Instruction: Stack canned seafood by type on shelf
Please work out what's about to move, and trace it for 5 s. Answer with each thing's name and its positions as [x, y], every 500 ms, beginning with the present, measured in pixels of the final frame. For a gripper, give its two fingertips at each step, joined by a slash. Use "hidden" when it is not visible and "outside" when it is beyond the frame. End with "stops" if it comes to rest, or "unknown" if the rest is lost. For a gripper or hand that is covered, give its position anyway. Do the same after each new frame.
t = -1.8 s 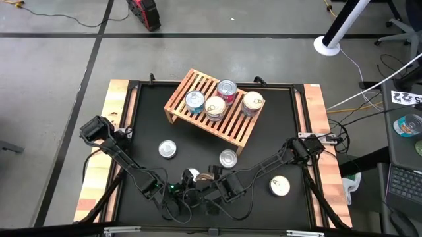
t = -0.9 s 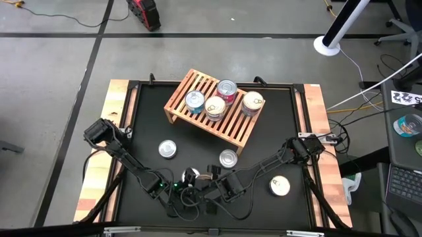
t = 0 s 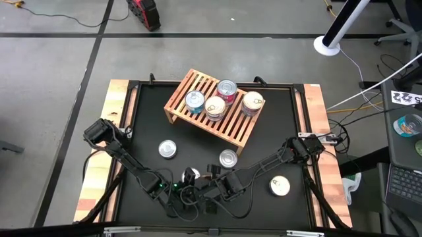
gold-lidded seafood can: [204, 183] [210, 180] [226, 161] [231, 145] [234, 138] [236, 125] [236, 123] [236, 126] [237, 119] stops
left gripper: [207, 177]/[204, 192] [211, 175]/[212, 189] [222, 159]/[229, 168] [228, 145]/[236, 153] [231, 138]/[237, 146] [233, 124]/[237, 134] [233, 121]/[236, 133] [233, 124]/[236, 135] [233, 118]/[236, 130] [232, 135]/[231, 148] [231, 160]/[228, 175]
right gripper: [198, 176]/[201, 194] [213, 169]/[214, 188] [231, 171]/[229, 188] [234, 176]/[232, 189] [234, 177]/[232, 188] [234, 177]/[232, 188] [234, 177]/[232, 188] [234, 177]/[232, 188] [235, 178]/[232, 189] [242, 179]/[237, 191] [268, 181]/[254, 194]

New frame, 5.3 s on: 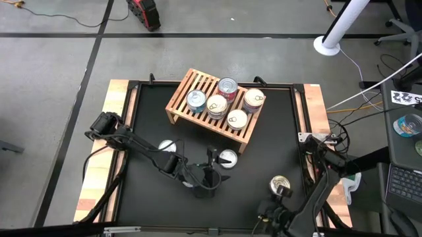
gold-lidded seafood can: [279, 186] [279, 186] [279, 185] [279, 185] [271, 184] [259, 182] [247, 180] [235, 180] [223, 180] [220, 180] [219, 181]
left gripper: [231, 162]/[230, 177] [229, 162]/[228, 177] [229, 162]/[228, 177] [229, 162]/[228, 177] [227, 167]/[226, 181] [224, 174]/[221, 188] [221, 182]/[217, 196] [219, 181]/[215, 196] [217, 181]/[214, 196] [218, 180]/[215, 195] [220, 179]/[217, 195]
right gripper: [282, 185]/[265, 196] [286, 187]/[270, 190] [287, 186]/[270, 189] [287, 186]/[270, 188] [278, 183]/[263, 188] [264, 180]/[251, 188] [249, 176]/[239, 188] [235, 175]/[229, 188] [220, 175]/[218, 189] [216, 176]/[215, 189] [215, 176]/[214, 190]

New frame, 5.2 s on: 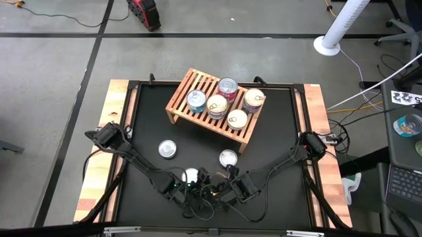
gold-lidded seafood can: [218, 181] [218, 181] [218, 181] [219, 183] [227, 165] [236, 142] [237, 132] [238, 120] [237, 116] stops
left gripper: [221, 178]/[218, 194] [221, 178]/[219, 193] [221, 177]/[219, 191] [221, 177]/[219, 192] [228, 162]/[229, 174] [236, 144]/[241, 151] [238, 134]/[243, 141] [239, 121]/[243, 129] [239, 116]/[241, 125] stops
right gripper: [215, 176]/[214, 190] [214, 176]/[213, 191] [214, 175]/[213, 191] [222, 169]/[221, 189] [232, 173]/[231, 191] [243, 179]/[241, 193] [245, 187]/[243, 196] [243, 189]/[241, 198] stops

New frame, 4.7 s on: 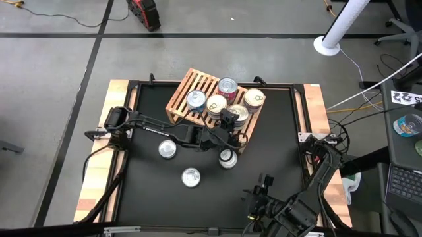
right gripper: [243, 190]/[241, 199] [243, 190]/[241, 199] [243, 191]/[241, 199] [243, 191]/[241, 199] [243, 180]/[240, 189] [243, 163]/[240, 173] [236, 144]/[235, 153] [228, 124]/[227, 135] [227, 116]/[227, 128] [229, 112]/[228, 126] [230, 113]/[229, 126]

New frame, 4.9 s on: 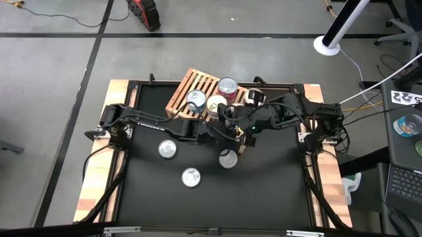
silver-lidded seafood can: [191, 177] [191, 177] [191, 177] [191, 177] [191, 177] [191, 177] [191, 177] [191, 177] [194, 176] [198, 179] [205, 182]
left gripper: [236, 111]/[239, 126] [221, 126]/[221, 142] [202, 144]/[200, 160] [191, 182]/[186, 196] [192, 186]/[185, 199] [195, 182]/[189, 196] [197, 175]/[192, 190] [197, 173]/[193, 187] [198, 171]/[195, 186] [201, 174]/[200, 189] [208, 176]/[206, 192]
right gripper: [229, 112]/[228, 126] [235, 116]/[235, 129] [243, 122]/[243, 135] [231, 167]/[230, 176] [222, 175]/[223, 184] [214, 181]/[216, 193] [210, 184]/[214, 197] stops

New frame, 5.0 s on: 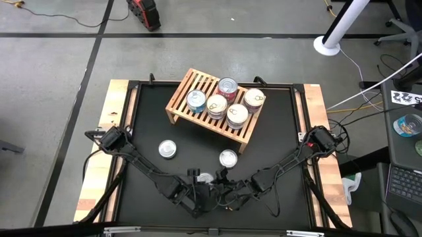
silver-lidded seafood can: [205, 182] [208, 182] [209, 182] [210, 181] [210, 182] [210, 183] [210, 184] [210, 185] [208, 183] [192, 166] [173, 118]
left gripper: [208, 176]/[206, 192] [210, 177]/[209, 192] [212, 177]/[209, 192] [213, 177]/[210, 191] [214, 177]/[210, 191] [215, 178]/[210, 193] [215, 179]/[210, 194] [215, 180]/[210, 194] [213, 178]/[208, 193] [197, 161]/[194, 175] [176, 111]/[178, 126]
right gripper: [209, 182]/[213, 196] [209, 182]/[213, 196] [209, 181]/[213, 195] [209, 180]/[213, 194] [209, 180]/[213, 194] [209, 180]/[213, 194] [209, 180]/[212, 194] [209, 179]/[212, 194] [207, 177]/[211, 194] [212, 177]/[215, 194] [216, 177]/[219, 193]

